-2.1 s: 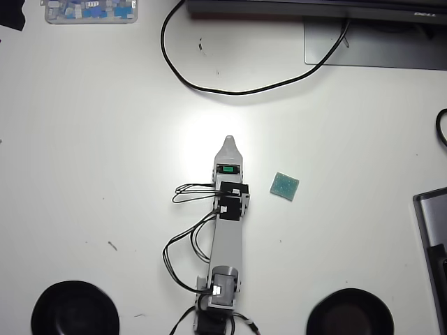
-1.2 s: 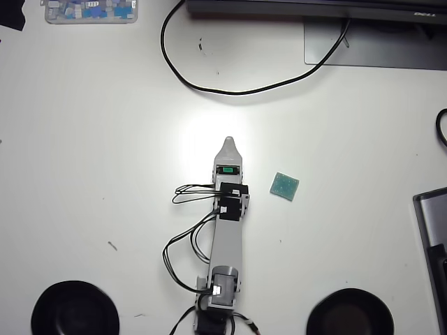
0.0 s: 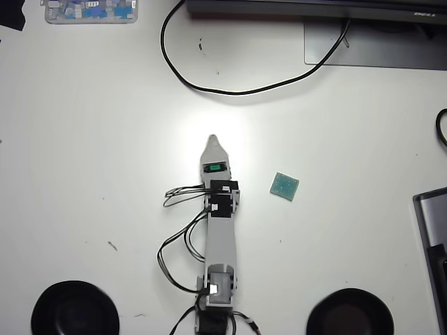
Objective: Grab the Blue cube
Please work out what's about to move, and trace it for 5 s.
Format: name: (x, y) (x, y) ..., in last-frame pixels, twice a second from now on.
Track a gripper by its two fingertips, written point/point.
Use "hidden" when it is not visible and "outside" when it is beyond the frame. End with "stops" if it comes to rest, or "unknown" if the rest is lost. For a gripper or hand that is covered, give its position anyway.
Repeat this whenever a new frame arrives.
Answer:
blue-teal square block: (284, 186) (284, 186) (284, 186) (284, 186) (284, 186) (285, 186) (289, 188) (298, 193) (280, 189) (223, 185) (165, 202)
robot gripper: (213, 135)/(214, 138) (211, 138)/(213, 141) (218, 144)/(227, 150) (245, 163)/(276, 179) (264, 169)/(300, 183) (274, 174)/(309, 189) (277, 173)/(310, 188) (288, 176)/(317, 193) (269, 174)/(295, 187) (207, 176)/(237, 176) (146, 201)/(175, 188)

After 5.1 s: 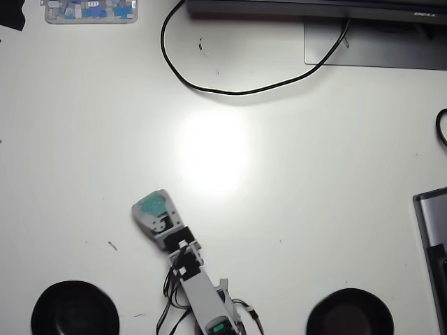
blue-teal square block: (153, 206) (123, 230) (97, 275) (89, 312) hidden hidden (74, 313) stops
robot gripper: (134, 207)/(163, 191) (106, 237)/(128, 213) (85, 288)/(94, 257) (81, 328)/(81, 297) (80, 332)/(76, 307) (75, 334)/(72, 312) (65, 324)/(72, 285) (83, 264)/(104, 230) (128, 204)/(162, 185) (166, 171)/(184, 163) (203, 138)/(207, 141)

